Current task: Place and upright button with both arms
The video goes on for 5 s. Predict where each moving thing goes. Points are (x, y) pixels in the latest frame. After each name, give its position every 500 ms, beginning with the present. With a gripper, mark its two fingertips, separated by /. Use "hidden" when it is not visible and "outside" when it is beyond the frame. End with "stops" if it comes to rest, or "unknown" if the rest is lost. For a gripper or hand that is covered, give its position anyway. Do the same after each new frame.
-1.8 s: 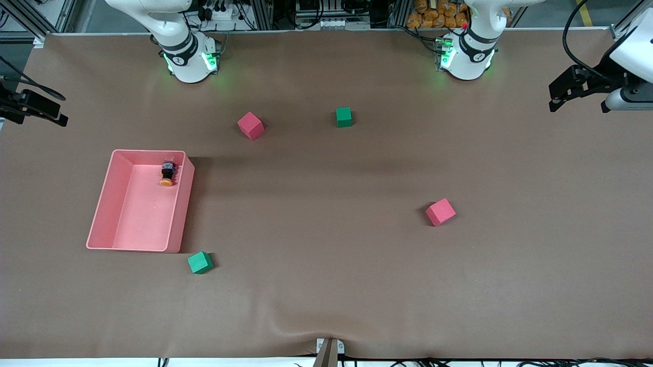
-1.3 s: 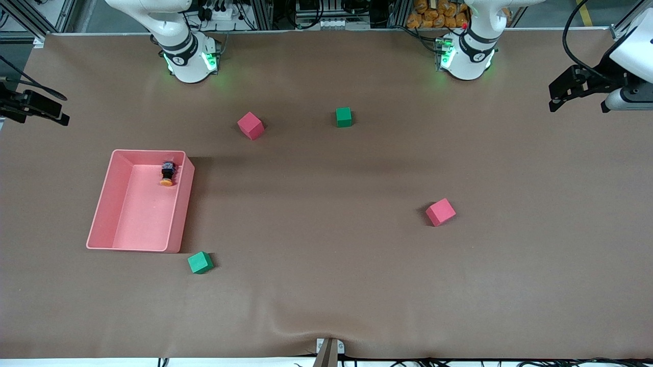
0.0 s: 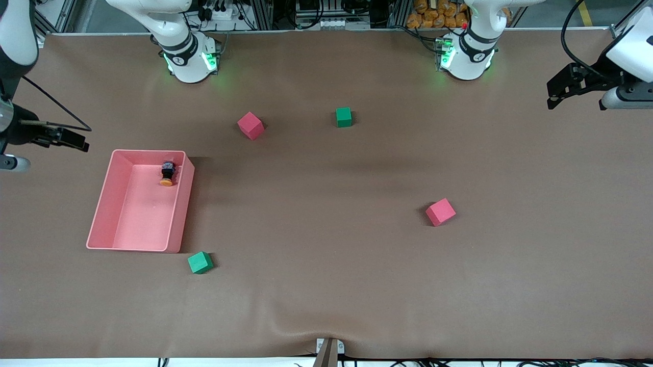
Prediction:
black button with orange cap: (167, 173) (167, 173) (167, 173) (167, 173) (167, 173) (167, 173) (167, 173) (167, 175) (167, 179) (152, 185) (124, 193)
robot's right gripper: (50, 141)/(86, 146) (61, 155)/(93, 159) (71, 163)/(101, 167) (100, 179)/(128, 181) (120, 184)/(147, 184) (135, 186)/(162, 185) (147, 180)/(172, 179) (154, 171)/(178, 170) (163, 175)/(174, 175) (146, 187)/(158, 186) (115, 194)/(129, 193)

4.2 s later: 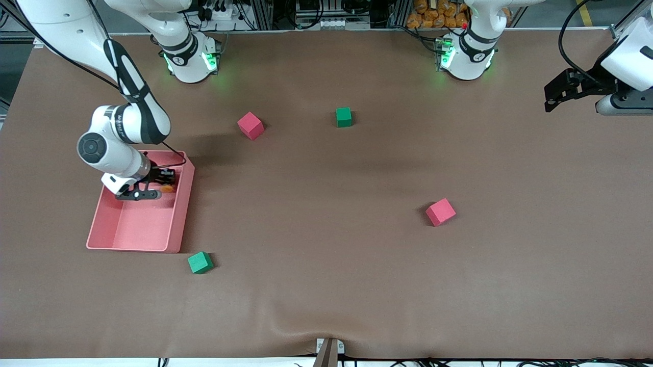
black button with orange cap: (167, 180) (139, 189) (141, 194) (236, 189) (317, 177) hidden hidden hidden hidden hidden hidden
robot's left gripper: (548, 109)/(595, 109) (559, 110)/(606, 108) (554, 113)/(600, 111) (547, 121)/(591, 119) (534, 132)/(576, 131) (516, 139)/(556, 140) (493, 145)/(531, 149) (461, 152)/(496, 159) (388, 162)/(419, 167) (337, 174)/(364, 175) (334, 175)/(360, 175)
robot's right gripper: (160, 180)/(171, 179) (130, 188)/(143, 187) (119, 201)/(134, 199) (228, 195)/(242, 192) (311, 175)/(323, 175) (340, 171)/(352, 171) (336, 173)/(358, 175) (298, 171)/(328, 172) (236, 171)/(270, 169) (167, 175)/(203, 172) (89, 155)/(129, 150)

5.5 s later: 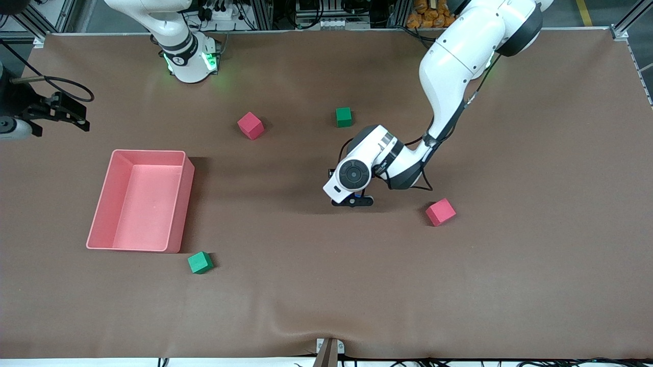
black button with orange cap: hidden hidden hidden hidden hidden (304, 184) (296, 179) (292, 174) stops
robot's left gripper: (338, 173)/(362, 173) (340, 171)/(360, 171) (344, 171)/(355, 171) (340, 174)/(350, 173) (316, 179)/(327, 178) (299, 182)/(311, 181) (286, 182)/(298, 181) (287, 178)/(298, 178) (284, 174)/(303, 174) (282, 144)/(308, 137) (311, 135)/(346, 126)
robot's right gripper: (44, 131)/(87, 126) (47, 124)/(90, 121) (43, 123)/(87, 120) (42, 122)/(85, 120) (41, 121)/(85, 119) (38, 121)/(83, 119) (32, 120)/(77, 118) (31, 120)/(76, 118) (24, 119)/(69, 117) stops

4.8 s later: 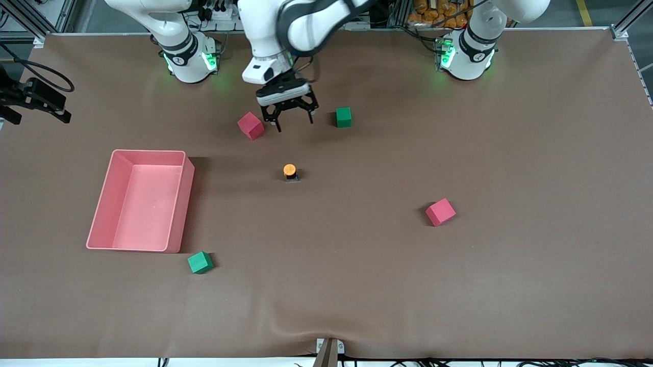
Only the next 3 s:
robot's left gripper: (282, 130)/(311, 122) (388, 145)/(427, 136) (505, 164)/(550, 159) (536, 156)/(584, 156) (560, 141)/(608, 145) (557, 128)/(603, 133) unknown

